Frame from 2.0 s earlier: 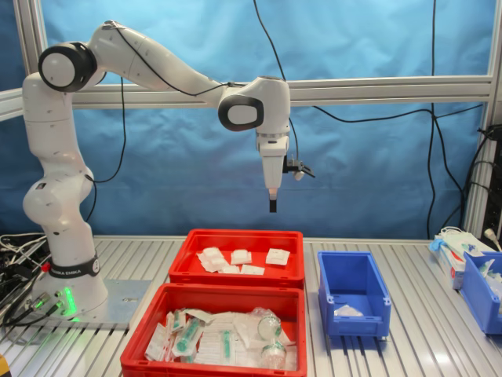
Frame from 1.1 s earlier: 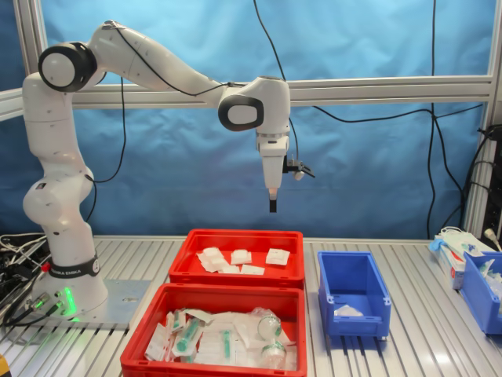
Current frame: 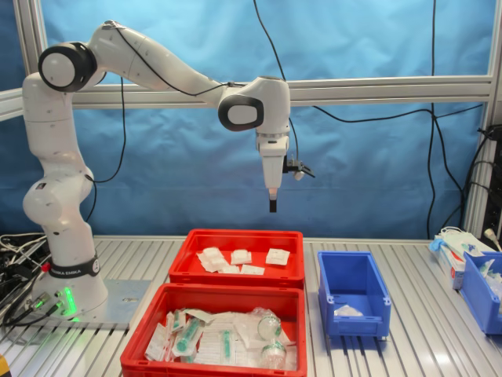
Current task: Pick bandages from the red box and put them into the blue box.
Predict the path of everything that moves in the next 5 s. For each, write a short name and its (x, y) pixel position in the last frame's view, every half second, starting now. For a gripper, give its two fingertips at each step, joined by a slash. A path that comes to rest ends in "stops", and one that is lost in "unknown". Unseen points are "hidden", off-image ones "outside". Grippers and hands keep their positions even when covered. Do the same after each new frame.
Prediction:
gripper: (274, 206)/(274, 196) (274, 206)/(274, 196) (274, 206)/(274, 196) (274, 206)/(274, 196) (278, 204)/(278, 194) (285, 197)/(283, 187) (292, 193)/(287, 184) (297, 203)/(291, 194) (297, 207)/(291, 197) (294, 216)/(287, 206) (292, 220)/(285, 210)

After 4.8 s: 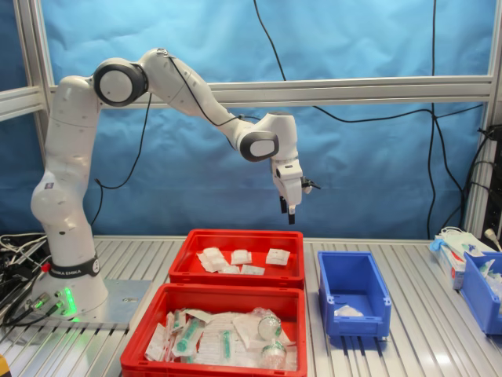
gripper: (292, 219)/(285, 210) (291, 220)/(285, 211) (290, 231)/(283, 221) (289, 240)/(284, 229) (293, 244)/(289, 233) (298, 244)/(293, 234) (298, 242)/(293, 231) (298, 242)/(293, 231) (295, 243)/(289, 232) (291, 246)/(286, 236) (284, 253)/(279, 242)

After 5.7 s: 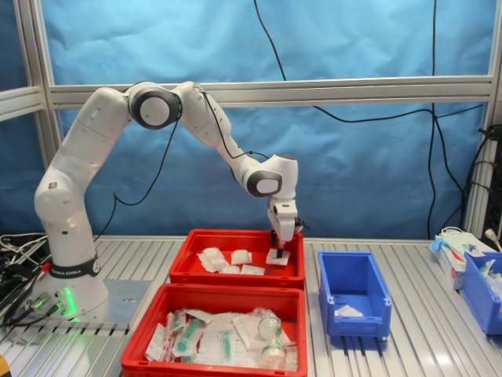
white bandage packet: (278, 257) (278, 257) (278, 257) (277, 257) (276, 255) (275, 251) (275, 250) (277, 241) (296, 208) (321, 197) (344, 202)
gripper: (280, 253)/(275, 243) (283, 255)/(278, 244) (282, 260)/(276, 249) (281, 261)/(276, 250) (281, 261)/(276, 252) (280, 259)/(277, 254) (279, 257)/(278, 255) (280, 249)/(279, 248) (299, 210)/(298, 209) (324, 200)/(323, 199) (348, 207)/(348, 205)

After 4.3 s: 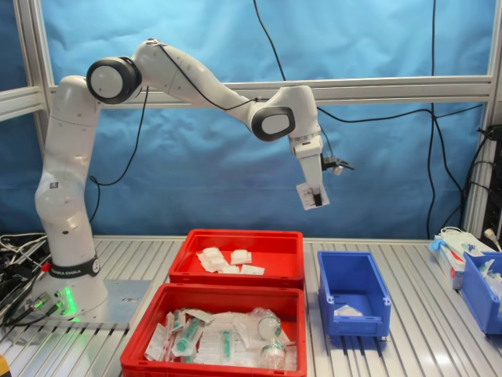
white bandage packet: (313, 195) (336, 200) (352, 213) (357, 220) (357, 221) (357, 253) (357, 307) stops
gripper: (318, 200)/(318, 199) (342, 203)/(342, 201) (358, 218)/(358, 217) (362, 226)/(362, 225) (362, 224)/(362, 223) (362, 225)/(362, 223) (362, 226)/(361, 222) (362, 228)/(361, 221) (340, 229)/(341, 221) (317, 213)/(319, 204) (306, 207)/(308, 197)

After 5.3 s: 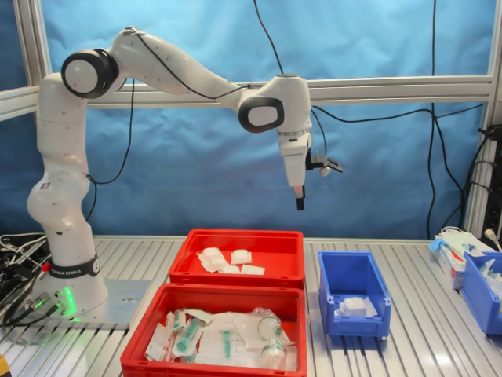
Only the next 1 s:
gripper: (300, 204)/(302, 193) (284, 198)/(287, 188) (282, 193)/(284, 183)

